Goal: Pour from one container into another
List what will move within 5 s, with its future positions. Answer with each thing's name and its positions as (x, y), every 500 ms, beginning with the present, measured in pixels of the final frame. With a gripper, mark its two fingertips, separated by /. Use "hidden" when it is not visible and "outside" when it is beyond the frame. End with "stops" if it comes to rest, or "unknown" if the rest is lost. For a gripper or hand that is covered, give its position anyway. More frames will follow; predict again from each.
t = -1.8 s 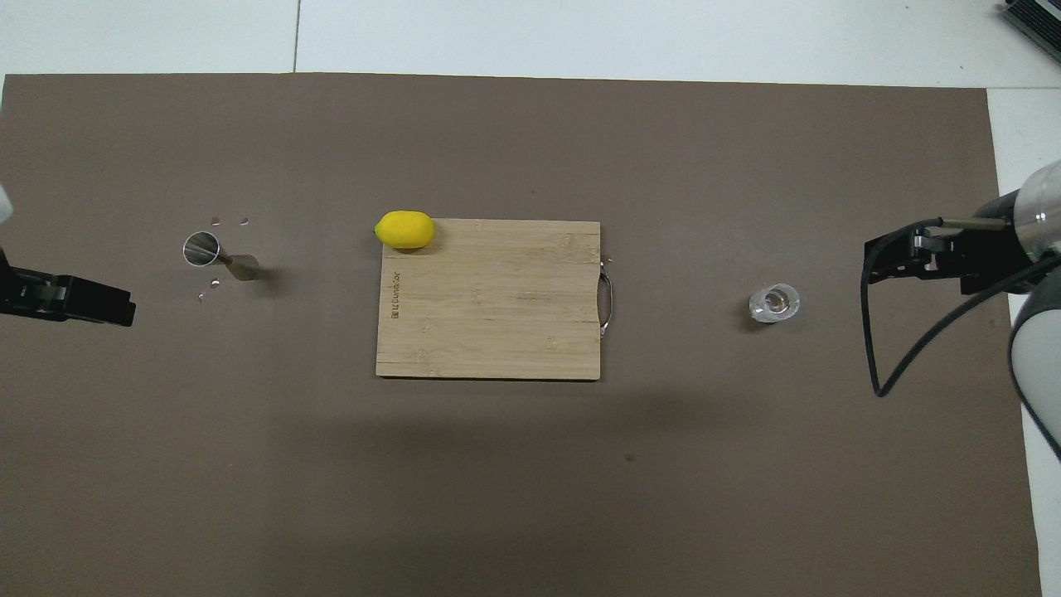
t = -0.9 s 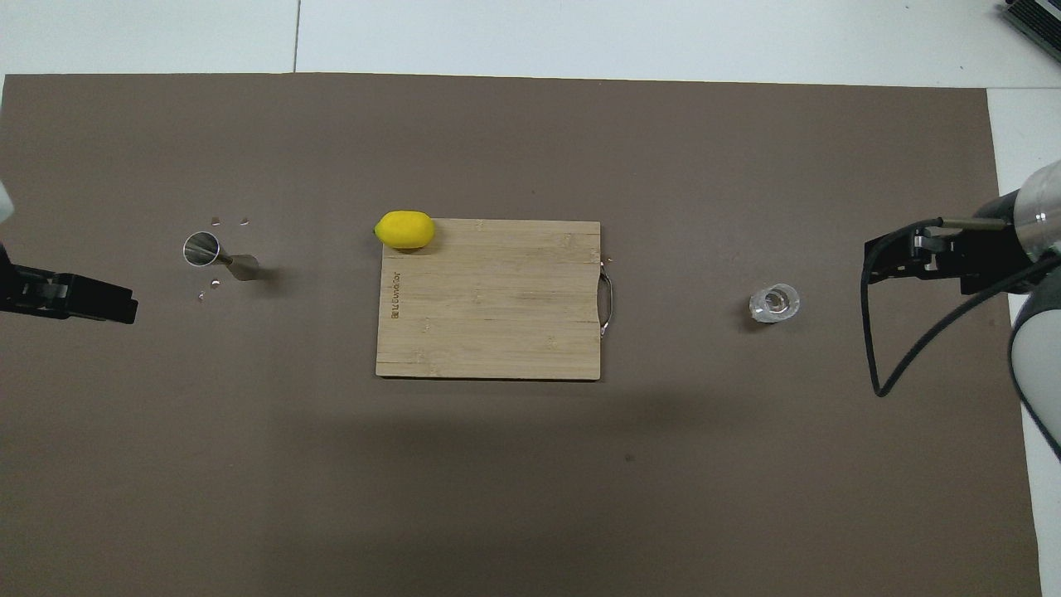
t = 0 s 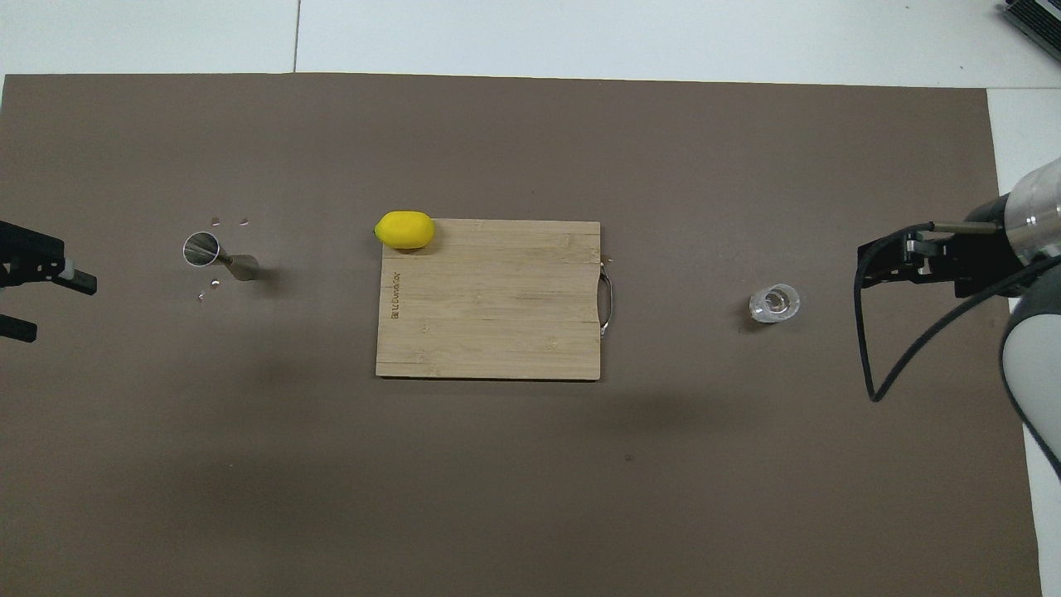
metal jigger: (211, 254) (211, 254) (211, 254) (211, 254) (211, 254) (211, 254) (211, 254) (211, 254) (211, 254) (212, 254) (246, 234)
robot's left gripper: (88, 288)/(31, 330) (105, 231)/(86, 309) (114, 234)/(120, 302) (133, 231)/(151, 291) (159, 221)/(182, 276) (177, 218)/(202, 272) (187, 220)/(211, 274) (196, 219)/(218, 272) (199, 222)/(219, 267) (206, 228)/(219, 258) (222, 196)/(233, 231)

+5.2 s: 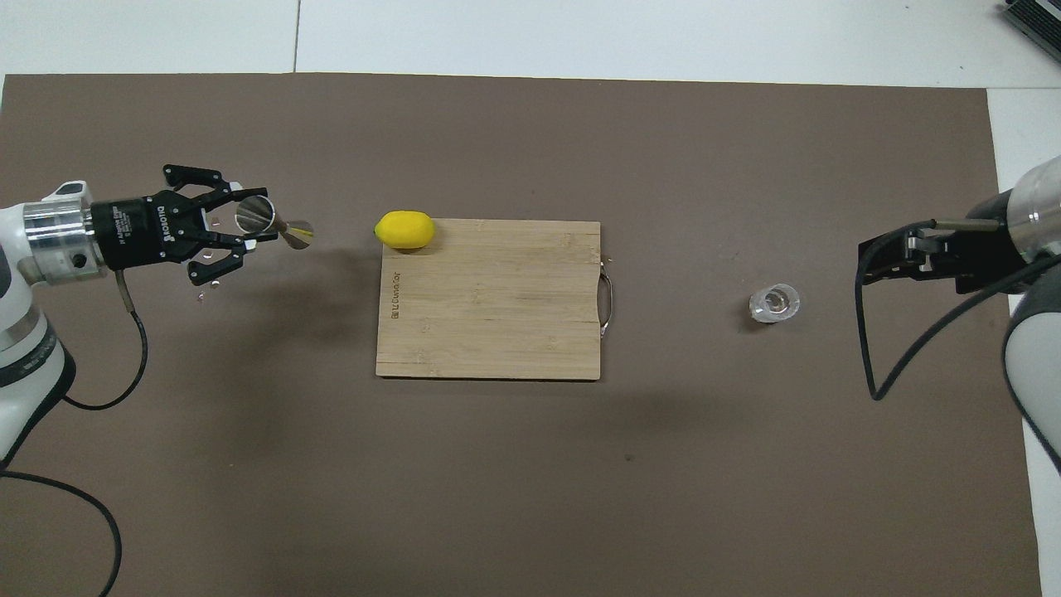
metal jigger: (270, 221) (384, 221) (481, 229) (527, 247) (544, 240) (550, 240) (549, 244) stops
small clear glass: (774, 303) (774, 303) (774, 303) (774, 303) (774, 303) (774, 303) (774, 303) (774, 303) (772, 299) (760, 281) (726, 255)
robot's left gripper: (274, 191)/(283, 228) (377, 185)/(387, 222) (487, 196)/(503, 228) (538, 225)/(556, 256) (550, 210)/(569, 240) (550, 215)/(568, 245) (535, 205)/(568, 259) (536, 195)/(572, 252) (476, 168)/(511, 235) (381, 163)/(395, 237) (289, 125)/(286, 203)
robot's right gripper: (957, 283)/(865, 275) (956, 290)/(865, 270) (919, 291)/(853, 236) (876, 298)/(850, 228) (834, 294)/(824, 231) (821, 312)/(813, 255) (788, 326)/(782, 270) (779, 329)/(775, 273) (769, 314)/(768, 284) (767, 304)/(766, 273) (721, 269)/(722, 237)

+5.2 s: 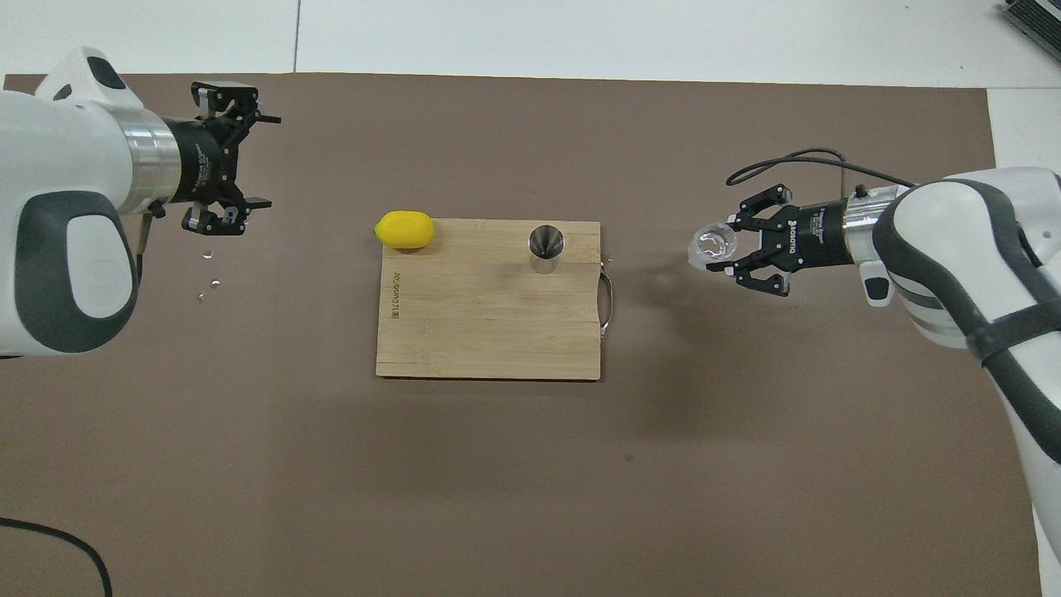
small clear glass: (713, 247) (679, 233) (608, 224) (583, 236) (580, 238) (580, 235) (575, 232) (575, 231) (573, 228) stops
robot's left gripper: (256, 114)/(248, 191) (209, 126)/(179, 197) (172, 213)/(93, 246) (151, 290)/(63, 296) (134, 297)/(43, 297) (126, 299)/(35, 300) (128, 301)/(36, 302) (110, 306)/(14, 307) stops
robot's right gripper: (705, 264)/(706, 232) (656, 251)/(660, 218) (607, 246)/(613, 213) (589, 255)/(592, 221) (591, 259)/(590, 224) (598, 254)/(595, 220) (590, 250)/(584, 216) (594, 247)/(586, 213) (598, 240)/(589, 206) (595, 244)/(584, 211) (588, 248)/(576, 215)

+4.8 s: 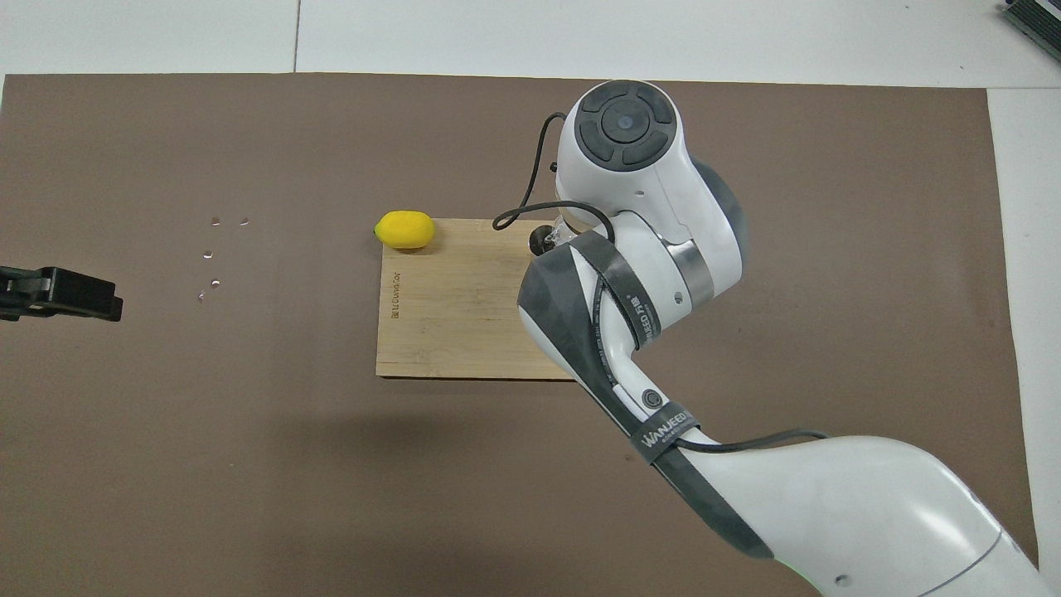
small clear glass: (565, 231) (564, 231) (564, 228) (567, 223) (572, 218) (600, 214) (640, 223) (696, 251) (761, 287) (788, 302) (789, 303)
robot's right gripper: (593, 246)/(582, 213) (588, 248)/(575, 215) (590, 242)/(578, 209) (592, 239)/(582, 205) (591, 238)/(583, 204) (593, 235)/(588, 201) (657, 248)/(655, 216) (723, 283)/(720, 252) (779, 308)/(775, 278) (789, 320)/(785, 287) (822, 334)/(809, 277)

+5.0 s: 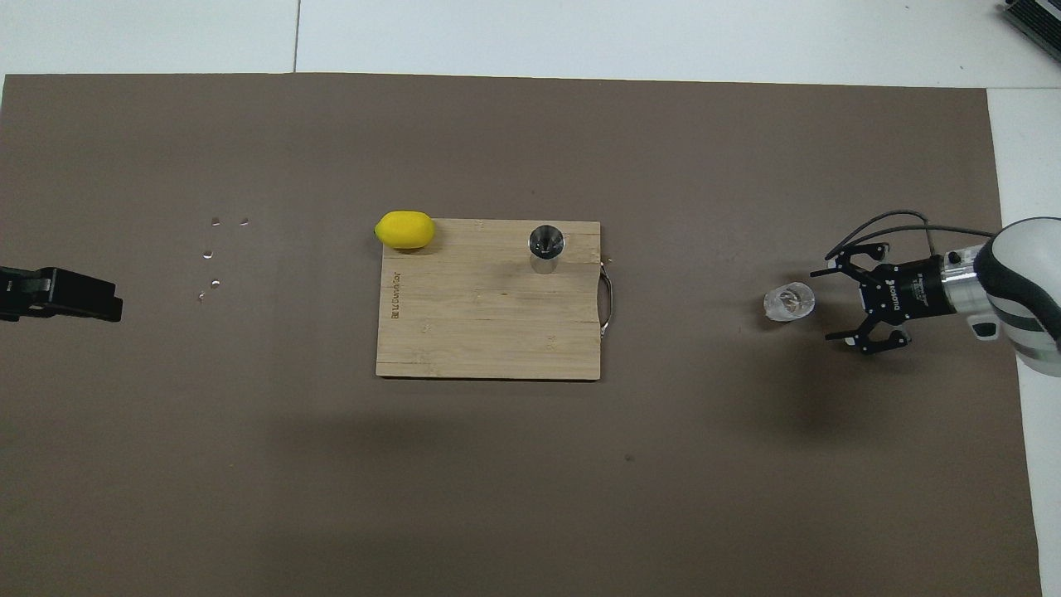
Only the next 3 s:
robot's right gripper: (824, 334)/(811, 277) (855, 327)/(825, 271) (804, 329)/(750, 290) (832, 308)/(764, 285) (921, 283)/(839, 262) (973, 295)/(882, 278) (969, 295)/(876, 282)

